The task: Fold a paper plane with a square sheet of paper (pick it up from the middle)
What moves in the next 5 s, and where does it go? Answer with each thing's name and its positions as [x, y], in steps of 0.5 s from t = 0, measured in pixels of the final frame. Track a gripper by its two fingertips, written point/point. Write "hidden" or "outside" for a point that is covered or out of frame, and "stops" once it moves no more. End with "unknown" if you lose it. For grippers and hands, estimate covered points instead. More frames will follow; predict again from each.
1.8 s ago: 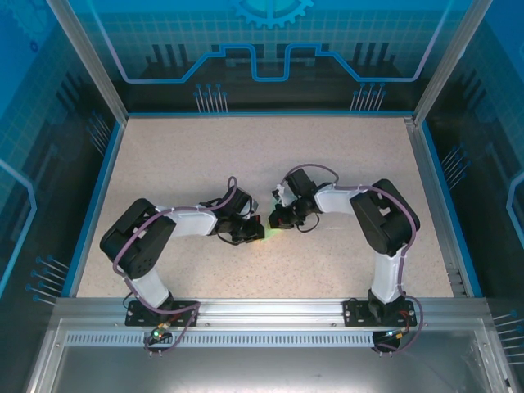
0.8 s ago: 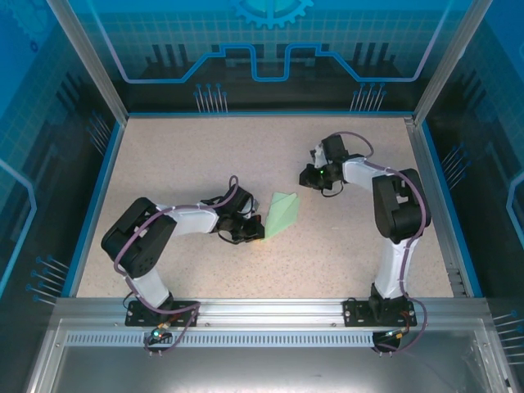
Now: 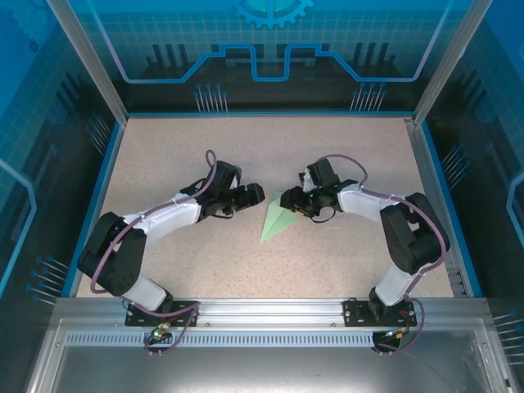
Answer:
light green folded paper: [281, 213] [280, 213] [277, 208] [273, 187] [271, 184] [269, 187] [258, 191] [232, 196] [255, 210] stops
robot's left gripper: [243, 204]/[261, 196] [228, 201]/[249, 190] [232, 203]/[249, 188] [248, 199]/[260, 184] [263, 192]/[268, 183] [266, 189]/[266, 188] [253, 189]/[255, 189] [230, 196]/[232, 196] [251, 210]/[266, 210] [218, 203]/[238, 192] [200, 213]/[221, 198]
robot's right gripper: [281, 205]/[292, 210] [277, 208]/[286, 212] [272, 203]/[272, 203] [274, 178]/[274, 178] [270, 179]/[270, 180] [269, 182]/[271, 185] [294, 173]/[312, 181] [309, 185]/[332, 193] [309, 190]/[331, 198] [262, 212]/[281, 212] [235, 226]/[252, 226]

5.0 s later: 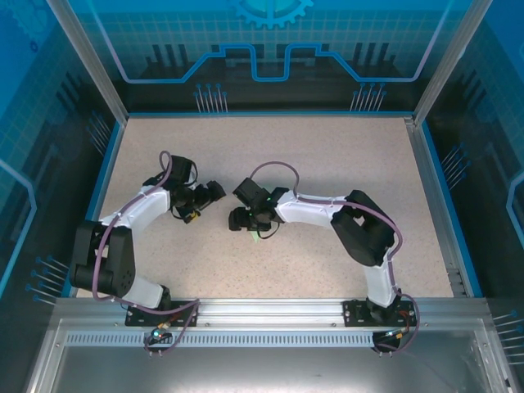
light green folded paper: [255, 208] [272, 206] [282, 205] [282, 205] [263, 205] stops
robot's left gripper: [200, 213]/[221, 198] [205, 214]/[225, 198] [208, 207]/[227, 191] [208, 207]/[227, 192] [214, 210]/[233, 195] [219, 209]/[237, 194] [230, 215]/[248, 200] [241, 221]/[255, 208] [246, 218]/[258, 205] stops
robot's right gripper: [235, 226]/[252, 226] [246, 232]/[263, 230] [273, 213]/[292, 212] [270, 208]/[289, 211] [255, 212]/[272, 212] [257, 210]/[268, 211] [264, 211]/[273, 213] stops

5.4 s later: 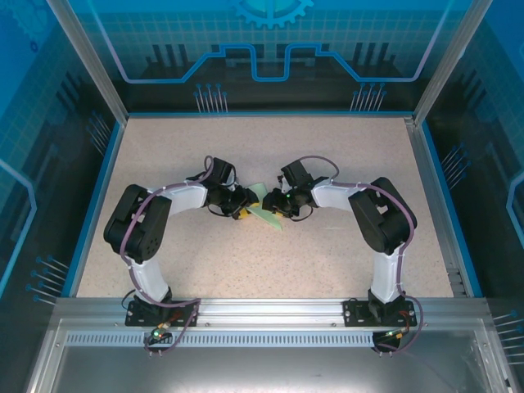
robot's left gripper: [250, 212]/[258, 205] [253, 211]/[254, 210] [252, 213]/[253, 212] [253, 208]/[254, 207] [252, 209]/[253, 207] [235, 196]/[244, 187] [229, 196]/[240, 185] [236, 196]/[246, 186] [246, 202]/[255, 194] [256, 201]/[262, 196] [258, 202]/[264, 198]
robot's right gripper: [264, 209]/[273, 213] [264, 207]/[276, 209] [265, 215]/[280, 205] [258, 222]/[265, 211] [260, 214]/[262, 211] [260, 216]/[260, 216] [267, 204]/[267, 204] [267, 208]/[267, 208] stops

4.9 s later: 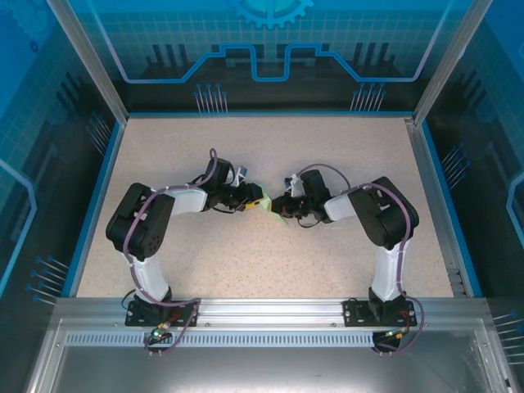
robot's right gripper: [269, 209]/[269, 209] [270, 209]/[270, 209] [269, 208]/[269, 208] [269, 207]/[269, 207] [269, 207]/[269, 207] [269, 207]/[269, 207] [269, 206]/[271, 208] [275, 209]/[279, 211] [276, 210]/[280, 211] [278, 214]/[279, 214] [277, 216]/[278, 216]

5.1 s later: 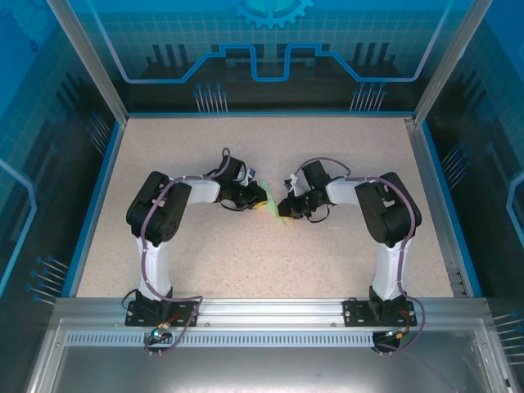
robot's right gripper: [277, 216]/[278, 216] [278, 219]/[280, 219] [279, 216]/[282, 217] [269, 209]/[272, 209] [272, 214]/[274, 215] [273, 216]/[275, 216] [277, 218]/[279, 218] [277, 219]/[279, 219] [280, 223]/[282, 223] stops

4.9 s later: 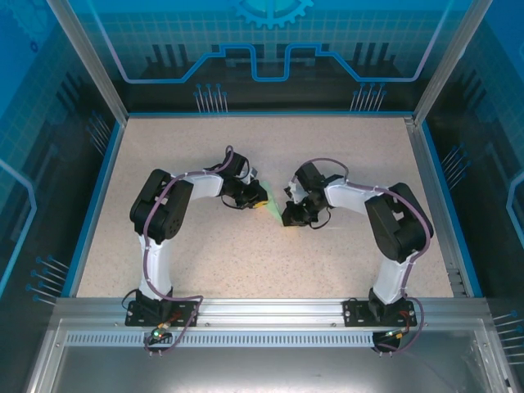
robot's left gripper: [265, 203]/[267, 202] [265, 203]/[267, 202] [265, 203]/[267, 202] [265, 198]/[267, 197] [260, 192]/[263, 191] [257, 192]/[260, 192] [253, 189]/[256, 188] [242, 181]/[245, 180] [253, 189]/[255, 188] [267, 205]/[270, 204] [266, 204]/[268, 204]
robot's right gripper: [284, 225]/[286, 225] [272, 215]/[273, 216] stops

